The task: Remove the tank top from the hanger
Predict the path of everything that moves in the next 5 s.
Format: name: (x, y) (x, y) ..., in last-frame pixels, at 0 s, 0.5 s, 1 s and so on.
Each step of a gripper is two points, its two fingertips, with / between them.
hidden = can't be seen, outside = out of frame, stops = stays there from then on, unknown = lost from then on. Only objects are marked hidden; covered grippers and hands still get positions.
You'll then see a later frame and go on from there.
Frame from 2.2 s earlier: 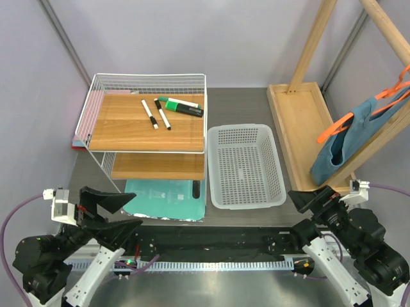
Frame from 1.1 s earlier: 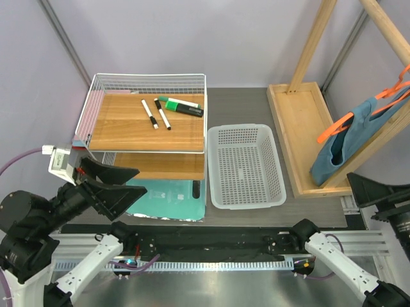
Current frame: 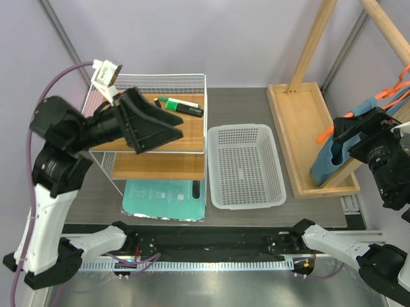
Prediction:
blue tank top: (354, 136) (354, 136) (354, 136) (354, 136) (354, 136) (353, 135) (351, 134) (344, 137) (341, 139) (340, 141) (338, 142)
left gripper: (183, 121)/(183, 135) (259, 108)/(272, 125) (305, 116)/(317, 140) (324, 122)/(330, 139) (333, 123)/(338, 134) (337, 124)/(342, 130) (341, 121)/(344, 125) (340, 114)/(343, 119) (338, 116)/(341, 121) (336, 119)/(339, 123) (335, 124)/(338, 128)
right gripper: (334, 119)/(336, 140) (349, 121)/(350, 145) (365, 128)/(368, 156) (367, 135)/(372, 165) (370, 140)/(377, 172) (370, 143)/(378, 175) (369, 143)/(377, 176) (388, 144)/(394, 177) (373, 128)/(374, 154) (338, 110)/(338, 132) (348, 115)/(349, 138)

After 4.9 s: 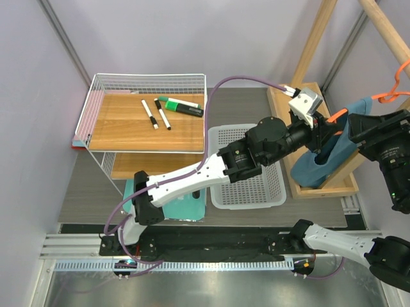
orange plastic hanger: (378, 107) (377, 109) (375, 110) (375, 109) (374, 105) (370, 90) (358, 88) (332, 83) (314, 78) (307, 79) (299, 82)
blue tank top: (338, 142) (338, 143) (337, 143) (337, 143) (337, 141) (339, 133) (332, 129) (319, 124) (308, 120) (303, 117) (298, 117)
left gripper: (336, 123)/(338, 128) (333, 125)/(336, 129) (331, 125)/(333, 130) (331, 127)/(333, 131) (330, 124)/(332, 128) (327, 118)/(329, 122) (314, 124)/(317, 128) (294, 124)/(296, 129) (279, 125)/(282, 129) (272, 129)/(277, 136) (264, 138)/(276, 153)
right gripper: (349, 115)/(350, 139) (335, 115)/(336, 134) (329, 113)/(328, 131) (330, 113)/(329, 129) (330, 110)/(328, 119) (327, 101)/(325, 106) (313, 106)/(311, 109) (289, 103)/(287, 106) (272, 104)/(271, 106) (266, 106)/(264, 108) (269, 105)/(267, 108)

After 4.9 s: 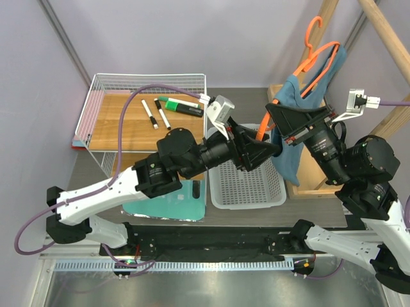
orange plastic hanger: (301, 80) (295, 85) (290, 89) (275, 107) (273, 115) (270, 118) (274, 116) (267, 125) stops
blue tank top: (300, 115) (292, 118) (290, 112) (274, 115) (272, 120) (270, 124) (273, 125) (268, 132) stops
left gripper: (269, 136)/(281, 148) (247, 139)/(257, 161) (232, 126)/(240, 155) (258, 105)/(281, 124) (263, 109)/(286, 124) (266, 97)/(289, 116) (264, 98)/(283, 114) (258, 101)/(282, 116) (258, 96)/(282, 109) (253, 93)/(281, 104) (253, 85)/(278, 95)
right gripper: (268, 104)/(266, 106) (269, 112)/(267, 115) (265, 127)/(263, 130) (265, 152)/(264, 155) (267, 163)/(266, 166) (266, 166)/(264, 169) stops

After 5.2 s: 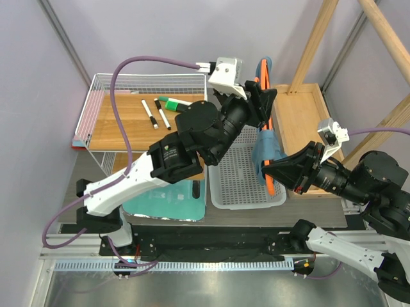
orange plastic hanger: (266, 122) (270, 121) (269, 128) (254, 139) (236, 150) (226, 160) (225, 163) (227, 163) (230, 159) (246, 149) (265, 151)
blue tank top: (267, 130) (273, 129) (273, 139) (265, 156) (254, 173) (246, 183) (244, 185) (244, 185) (245, 185) (245, 188) (248, 199)
left gripper: (253, 82)/(277, 90) (261, 87)/(275, 92) (265, 98)/(271, 100) (250, 109)/(252, 112) (227, 120)/(228, 123) (216, 129)/(218, 132) (215, 132)/(217, 136) (217, 134)/(218, 138) (212, 134)/(214, 138) (225, 124)/(226, 128) (257, 123)/(259, 126)
right gripper: (263, 167)/(262, 170) (263, 166)/(262, 169) (286, 157)/(280, 163) (301, 140)/(304, 159) (287, 123)/(297, 149) (278, 118)/(290, 145) (276, 118)/(287, 142) (280, 119)/(284, 130) (293, 119)/(291, 123) (298, 132)/(296, 135) (288, 160)/(286, 162)

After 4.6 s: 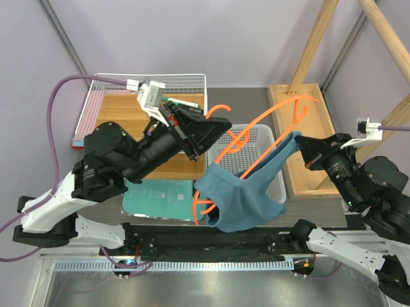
orange plastic hanger: (250, 147) (268, 152) (263, 152) (267, 153) (269, 152) (272, 147) (277, 141) (279, 139) (284, 134) (294, 131) (294, 118)
blue tank top: (245, 189) (249, 201) (244, 206) (245, 208) (246, 209) (245, 210) (244, 213) stops
left gripper: (230, 122)/(231, 125) (262, 123)/(264, 126) (263, 123)/(265, 126) (270, 124)/(272, 127) (274, 123)/(276, 126) (274, 121)/(276, 124) (267, 119)/(277, 127) (244, 120)/(267, 139) (223, 140)/(237, 165) (248, 162)/(260, 179) (258, 150)/(260, 154)
right gripper: (297, 136)/(295, 138) (286, 164)/(284, 167) (286, 171)/(305, 194) (267, 163)/(282, 169) (255, 155)/(267, 151) (258, 148)/(263, 148) (265, 144)/(263, 146) (270, 142)/(268, 144) (272, 133)/(270, 135) (280, 126)/(278, 129) (293, 135)/(288, 140)

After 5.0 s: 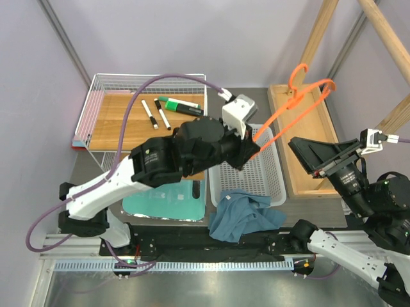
orange plastic hanger: (291, 114) (311, 89) (318, 101) (318, 104) (312, 103) (305, 103) (300, 99) (307, 74) (318, 62) (322, 55) (331, 49)
white wire rack with wooden shelves: (147, 133) (147, 133) (147, 133) (147, 133) (147, 133) (147, 133) (147, 133) (142, 136) (139, 138) stops
left gripper: (258, 146)/(260, 150) (282, 119)/(284, 123) (288, 129)/(290, 133) (285, 134)/(287, 137) (278, 134)/(280, 137) (272, 132)/(276, 137) (266, 129)/(274, 143) (232, 130)/(246, 153) (246, 133)/(259, 158) (227, 132)/(231, 157) (202, 163)/(201, 174)
right gripper: (295, 138)/(288, 143) (320, 180)/(338, 182) (301, 149)/(317, 151) (289, 129)/(304, 131) (279, 120)/(291, 122) (271, 117)/(277, 119) (266, 112)/(264, 114) (267, 79)/(264, 81) (276, 63)/(274, 65) (281, 55)/(279, 57) (291, 47)/(288, 49)

